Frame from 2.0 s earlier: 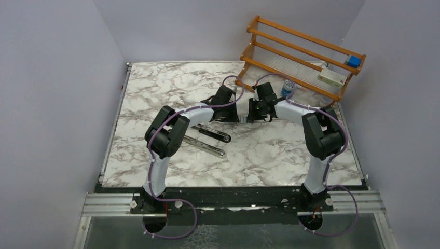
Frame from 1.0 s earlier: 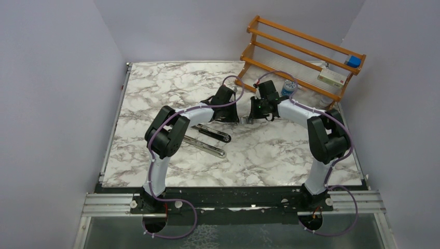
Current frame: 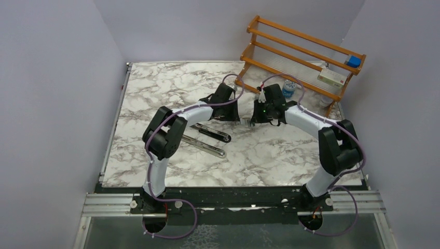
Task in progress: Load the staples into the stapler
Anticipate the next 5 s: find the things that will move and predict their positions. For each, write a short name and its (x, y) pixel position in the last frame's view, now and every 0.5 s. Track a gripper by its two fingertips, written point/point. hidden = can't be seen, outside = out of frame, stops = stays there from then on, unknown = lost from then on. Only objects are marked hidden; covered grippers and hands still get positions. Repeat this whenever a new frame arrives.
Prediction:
silver staple strip: (252, 124) (251, 129) (250, 134) (250, 135) (250, 135) (250, 135) (250, 135) (250, 135) (250, 135) hidden hidden
robot's left gripper: (235, 120)/(239, 120) (226, 96)/(231, 96) (219, 100)/(224, 100) (219, 100)/(224, 100) (219, 100)/(224, 100) (219, 100)/(223, 100) (218, 100)/(223, 100) (219, 100)/(223, 100) (219, 100)/(223, 100) (218, 99)/(223, 100) (206, 94)/(211, 94)
robot's right gripper: (252, 121)/(253, 121) (251, 128)/(260, 127) (252, 129)/(260, 129) (245, 132)/(252, 131) (243, 126)/(247, 125) (243, 128)/(248, 127) (244, 128)/(246, 127) (244, 127)/(245, 127) (244, 124)/(245, 123) (250, 135)/(251, 135) (251, 143)/(252, 143)

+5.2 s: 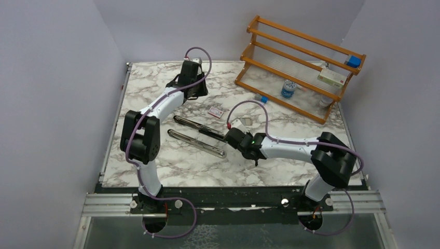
robot's right gripper: (251, 146)/(252, 145) (247, 145)/(247, 144) (243, 147)/(245, 144) (236, 150)/(243, 144) (248, 157)/(258, 154) (246, 153)/(253, 152) (245, 151)/(248, 151) (236, 148)/(238, 147) (230, 152)/(233, 149) stops

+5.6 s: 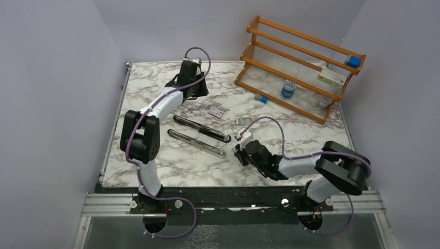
robot's left gripper: (203, 92)/(207, 92) (192, 84)/(198, 82) (181, 114)/(187, 112) (174, 118)/(180, 115) (170, 128)/(179, 124) (168, 130)/(178, 124) (163, 135)/(172, 128) stops
robot's right gripper: (235, 152)/(236, 151) (230, 134)/(231, 133) (218, 141)/(219, 140) (212, 144)/(212, 143) (212, 147)/(213, 145) stops

